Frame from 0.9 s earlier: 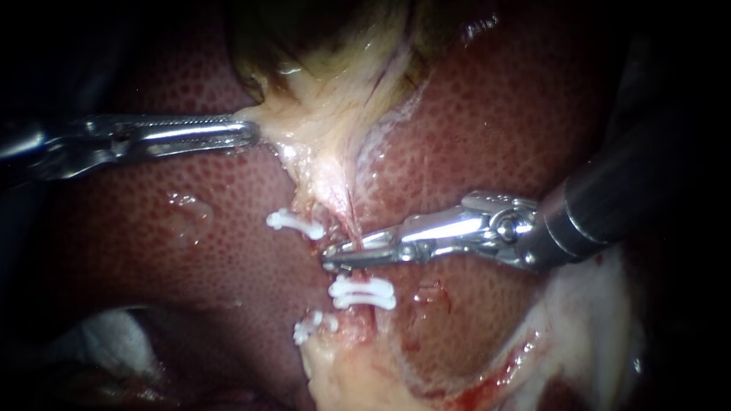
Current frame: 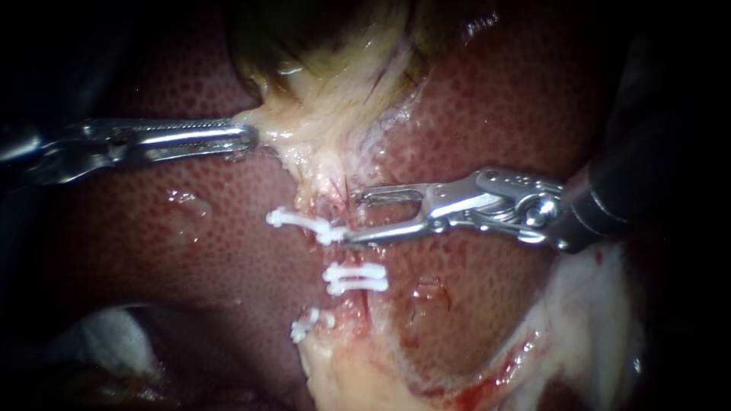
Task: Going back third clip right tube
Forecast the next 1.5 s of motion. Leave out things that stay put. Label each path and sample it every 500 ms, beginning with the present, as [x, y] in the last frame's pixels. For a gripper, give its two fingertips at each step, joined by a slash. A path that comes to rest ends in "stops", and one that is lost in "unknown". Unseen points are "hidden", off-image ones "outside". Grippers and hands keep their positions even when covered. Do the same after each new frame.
white surgical clip: [348, 236] [350, 239] [355, 240] [367, 242]
left gripper: [254, 132]/[254, 143] [255, 133]/[255, 143] [270, 140]/[270, 150] [311, 158]/[311, 168]
right gripper: [355, 195]/[344, 239] [416, 193]/[416, 249] [445, 193]/[449, 253] [444, 198]/[449, 258]

